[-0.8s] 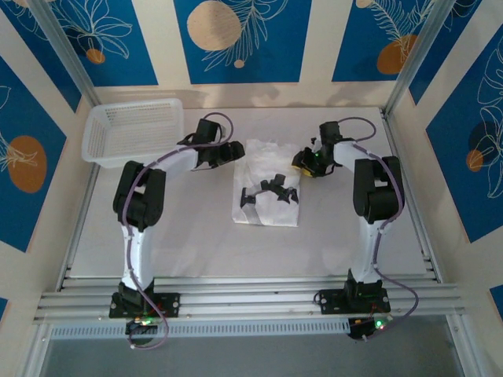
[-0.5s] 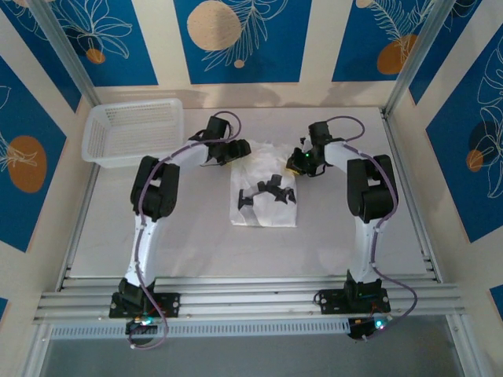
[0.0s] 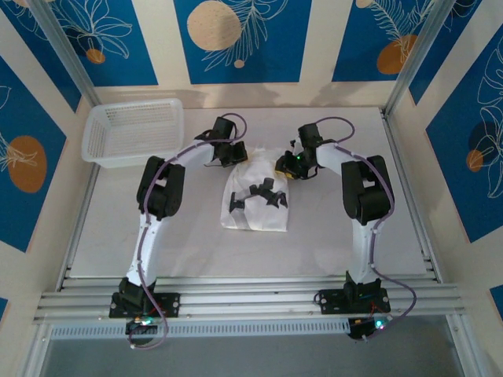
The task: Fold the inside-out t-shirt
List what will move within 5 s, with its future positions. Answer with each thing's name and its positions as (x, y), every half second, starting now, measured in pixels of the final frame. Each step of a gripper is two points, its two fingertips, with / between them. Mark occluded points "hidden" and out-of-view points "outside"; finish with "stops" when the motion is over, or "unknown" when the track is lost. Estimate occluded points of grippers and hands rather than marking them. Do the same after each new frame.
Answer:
white t-shirt with black tape: (256, 191) (259, 196) (259, 197) (267, 185) (260, 170) (257, 186) (254, 201) (254, 202) (255, 207) (256, 211) (256, 211)
robot's left gripper: (246, 159)/(246, 159) (249, 163)/(249, 163) (253, 165)/(253, 165) (254, 153)/(254, 153) (245, 168)/(245, 168) (237, 203)/(237, 203) (233, 188)/(235, 189) (220, 179)/(235, 181) (231, 221)/(239, 221) (233, 198)/(245, 197) (225, 207)/(237, 203)
robot's right gripper: (277, 170)/(283, 173) (287, 161)/(297, 168) (276, 165)/(285, 172) (278, 146)/(278, 146) (269, 174)/(270, 174) (273, 200)/(274, 200) (272, 191)/(273, 191) (274, 182)/(284, 182) (270, 214)/(276, 214) (269, 196)/(278, 198) (280, 193)/(288, 198)

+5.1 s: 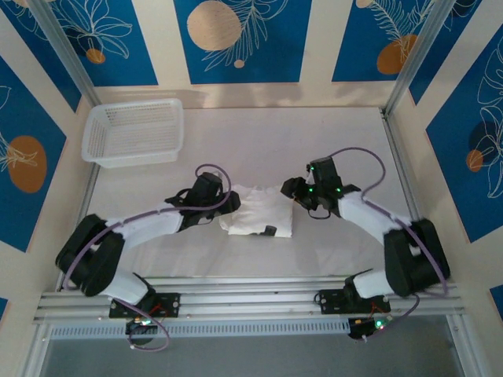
white t-shirt with black tape: (256, 211) (270, 210) (329, 206) (332, 201) (338, 170) (350, 139) (355, 125) stops
robot's left gripper: (224, 204)/(236, 200) (246, 211)/(257, 209) (308, 208)/(323, 208) (259, 176)/(284, 184) (243, 192)/(269, 199) (238, 189)/(263, 196) (231, 192)/(258, 198) (196, 184)/(227, 189) (128, 199)/(159, 193) (141, 188)/(168, 186) (149, 180)/(176, 181)
robot's right gripper: (284, 190)/(293, 196) (301, 199)/(317, 216) (329, 203)/(337, 229) (325, 219)/(329, 232) (337, 184)/(339, 189) (351, 146)/(352, 149) (352, 133)/(355, 139) (341, 136)/(356, 148) (319, 193)/(343, 195) (318, 176)/(342, 175) (317, 175)/(342, 175)

